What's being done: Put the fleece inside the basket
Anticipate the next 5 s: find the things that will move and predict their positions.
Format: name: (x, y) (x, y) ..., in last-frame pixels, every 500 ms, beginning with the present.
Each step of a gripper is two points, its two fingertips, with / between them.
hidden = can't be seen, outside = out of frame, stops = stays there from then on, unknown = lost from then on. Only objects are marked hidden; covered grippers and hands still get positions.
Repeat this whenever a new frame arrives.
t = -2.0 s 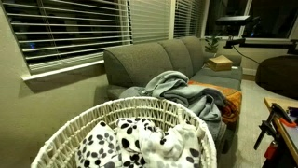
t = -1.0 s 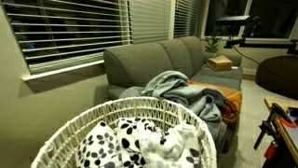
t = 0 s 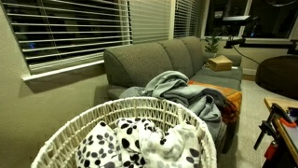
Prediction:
black robot gripper: (217, 22)/(223, 17) (203, 39)/(210, 34) (197, 50)/(203, 44) (192, 61)/(199, 54) (182, 66)/(188, 59) (178, 71)/(185, 64) (176, 76)/(183, 70) (174, 80)/(182, 75) (172, 83)/(180, 77) (172, 85)/(179, 80) (173, 82)/(176, 80)

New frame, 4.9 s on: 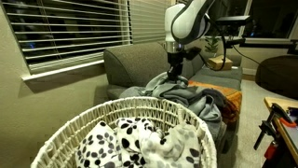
grey fleece: (186, 97) (185, 95) (183, 91) (180, 87) (176, 85) (172, 83) (170, 86) (167, 90) (167, 92) (167, 97) (167, 107)
black robot gripper: (174, 83)/(176, 81) (172, 80)/(174, 77) (169, 66)/(171, 63) (166, 58)/(167, 54) (162, 56)/(163, 53) (158, 55)/(158, 52) (150, 63)/(149, 59) (143, 70)/(143, 65) (148, 75)/(143, 69) (153, 77)/(143, 69) (154, 73)/(146, 69)

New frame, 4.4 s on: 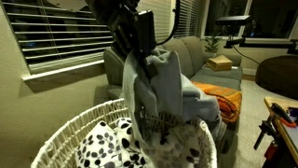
grey fleece: (167, 95) (167, 105) (168, 115) (168, 122) stops
black robot gripper: (153, 77)/(143, 70) (154, 74)/(145, 69) (155, 70)/(148, 68) (159, 70)/(154, 68) (168, 76)/(169, 70) (174, 82)/(179, 72) (177, 82)/(184, 72) (175, 79)/(184, 69) (171, 80)/(181, 70) (172, 83)/(182, 73) (171, 85)/(181, 77)

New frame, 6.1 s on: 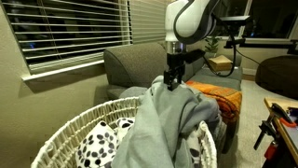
grey fleece: (168, 123) (168, 123) (167, 122) (166, 122) (165, 120) (165, 118) (166, 116) (167, 116) (167, 117) (169, 124) (169, 124)
black robot gripper: (170, 91)/(179, 84) (172, 90)/(175, 87) (169, 88)/(172, 85) (167, 86)/(168, 83) (163, 81)/(164, 78) (157, 77)/(158, 74) (154, 79)/(154, 75) (147, 80)/(147, 76) (138, 85)/(139, 81) (137, 84)/(133, 82) (140, 78)/(139, 74)

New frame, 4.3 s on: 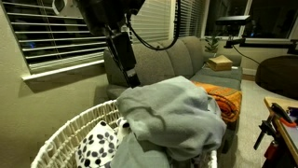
black robot gripper: (136, 88)/(132, 85) (139, 78)/(135, 75) (144, 77)/(146, 71) (149, 82)/(157, 73) (165, 91)/(177, 80) (184, 93)/(197, 82) (194, 87)/(208, 77) (190, 82)/(204, 74) (185, 82)/(200, 76) (185, 91)/(199, 84) (188, 94)/(197, 89)

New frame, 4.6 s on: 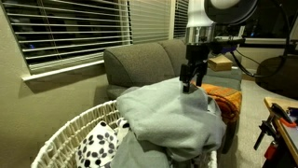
grey fleece: (169, 124) (169, 124) (169, 125) (168, 125) (167, 125) (166, 125) (165, 126) stops
black robot gripper: (185, 93)/(198, 86) (188, 94)/(197, 89) (191, 96)/(195, 93) (187, 95)/(189, 92) (178, 92)/(181, 90) (170, 90)/(172, 87) (160, 91)/(162, 88) (150, 98)/(153, 94) (140, 108)/(144, 102) (141, 112)/(146, 103) (149, 111)/(155, 101)

